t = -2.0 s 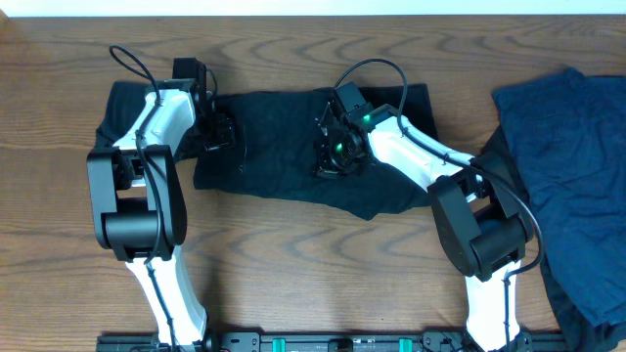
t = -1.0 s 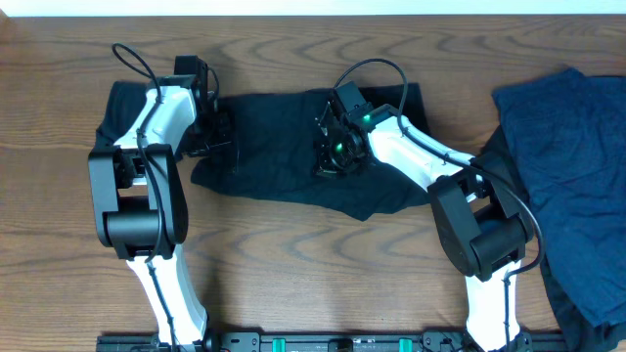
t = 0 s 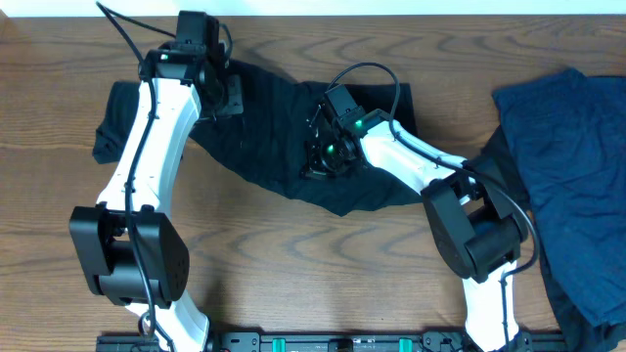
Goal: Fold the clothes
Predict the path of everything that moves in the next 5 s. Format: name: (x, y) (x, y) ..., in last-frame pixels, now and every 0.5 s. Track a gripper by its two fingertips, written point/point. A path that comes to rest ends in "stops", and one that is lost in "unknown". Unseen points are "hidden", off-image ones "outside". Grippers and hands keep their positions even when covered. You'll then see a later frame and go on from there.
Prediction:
black shorts with pale waistband lining: (309, 140) (312, 140) (318, 140) (324, 140) (332, 141) (342, 144) (349, 147) (350, 147) (352, 147) stops
robot's left gripper: (221, 108)/(223, 108) (222, 108)/(224, 107) (232, 110)/(235, 109) (246, 106)/(248, 105) (257, 104)/(259, 104) (286, 98)/(288, 98) (299, 100)/(301, 100) (308, 105)/(310, 105) (321, 104)/(323, 103) (334, 102)/(336, 102) (345, 110)/(347, 110)
robot's right gripper: (301, 176)/(301, 176) (295, 176)/(295, 176) (320, 121)/(321, 121) (299, 140)/(299, 140) (313, 136)/(313, 136) (387, 130)/(387, 130) (421, 141)/(421, 141) (411, 141)/(411, 141) (408, 146)/(408, 146) stops

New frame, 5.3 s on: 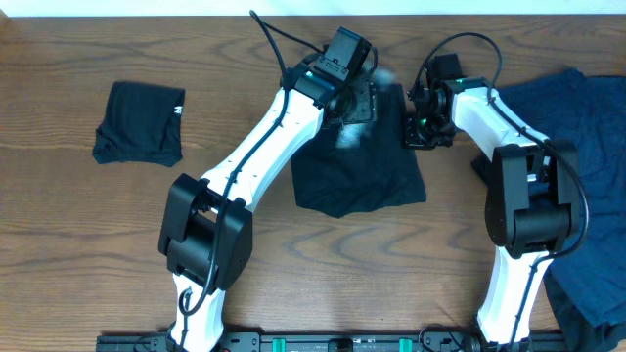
robot's left gripper: (337, 110)/(369, 106) (317, 84)/(330, 83) (319, 87)/(328, 87) (320, 91)/(328, 92) (319, 102)/(327, 102) (338, 82)/(339, 82) (379, 127)/(380, 127) (379, 161)/(379, 161) (378, 162)/(379, 162) (345, 183)/(346, 183) (312, 191)/(314, 191)
robot's right gripper: (406, 145)/(406, 145) (416, 128)/(419, 128) (406, 138)/(406, 138) (394, 192)/(394, 192) (391, 200)/(391, 200) (390, 106)/(390, 106) (397, 87)/(397, 87) (395, 102)/(396, 102) (396, 87)/(411, 88) (426, 71)/(466, 78) (426, 71)/(466, 78)

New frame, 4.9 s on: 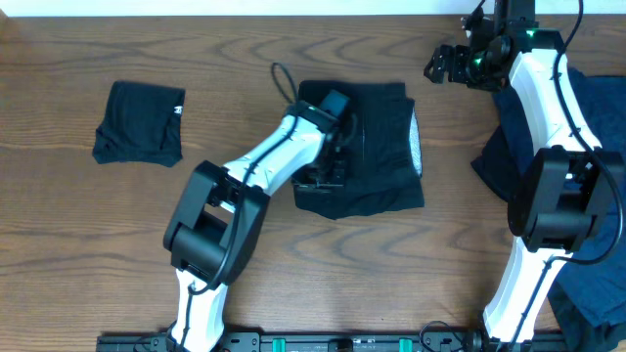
black shorts with pale waistband lining: (358, 150) (343, 141) (328, 130) (328, 130) (328, 130) (326, 129) (296, 127) stops
robot's left gripper: (321, 191)/(322, 191) (278, 168)/(279, 167) (236, 115)/(242, 113) (258, 133)/(259, 133) (271, 160)/(272, 160) (268, 158)/(269, 158) (221, 138)/(240, 130) (225, 144)/(263, 132) (246, 168)/(278, 155) (267, 173)/(279, 167) (273, 171)/(284, 165)

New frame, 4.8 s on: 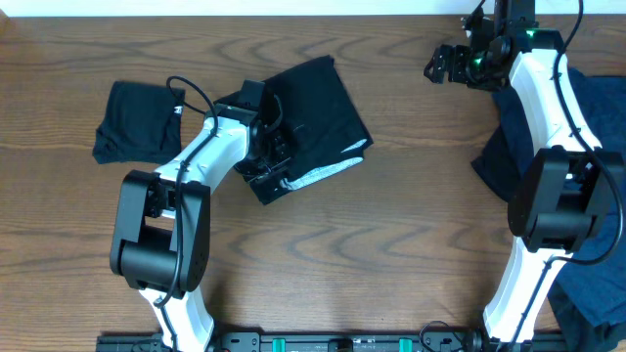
black shorts with pale waistband lining: (293, 128) (293, 128) (291, 135) (289, 140) (289, 141) (289, 141) (289, 141) (289, 141) (289, 141) (285, 133) (263, 119)
robot's left gripper: (275, 173)/(281, 170) (271, 171)/(287, 163) (276, 175)/(277, 175) (256, 186)/(269, 180) (235, 197)/(270, 184) (233, 204)/(273, 188) (238, 203)/(277, 185) (247, 201)/(276, 186) (257, 197)/(267, 192) (258, 192)/(262, 191) (220, 143)/(222, 143)

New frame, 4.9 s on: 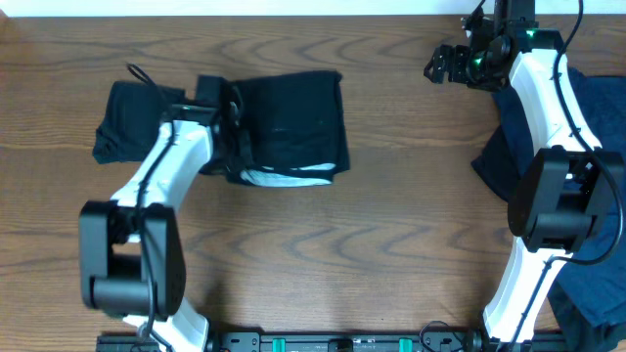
black shorts with pale waistband lining: (282, 128) (215, 94) (171, 92) (149, 104) (144, 117) (142, 121) stops
robot's left gripper: (234, 161)/(236, 161) (173, 108)/(175, 108) (114, 107)/(115, 107) (86, 121)/(87, 121) (81, 148)/(95, 142) (41, 138)/(69, 122) (78, 140)/(89, 133) (79, 172)/(89, 165) (80, 133)/(91, 124) (167, 157)/(176, 150) (176, 170)/(182, 165)

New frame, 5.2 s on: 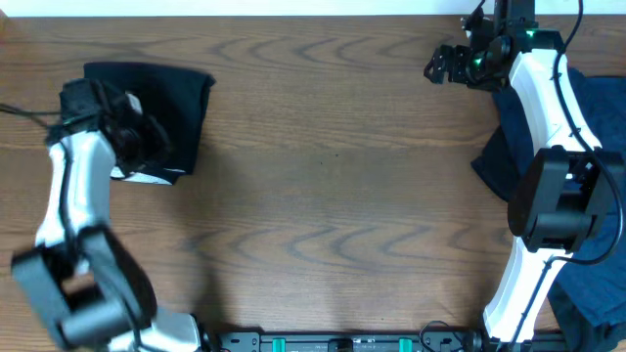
robot's left gripper: (163, 149)/(169, 145) (133, 136)/(171, 110) stops
robot's right gripper: (426, 71)/(466, 78) (426, 71)/(466, 78) (426, 78)/(466, 85) (498, 103)/(525, 103) (549, 104)/(587, 106) (491, 93)/(529, 87) (483, 102)/(516, 96) (488, 104)/(521, 99) (494, 109)/(520, 107) (502, 106)/(514, 104) (510, 102)/(510, 102)

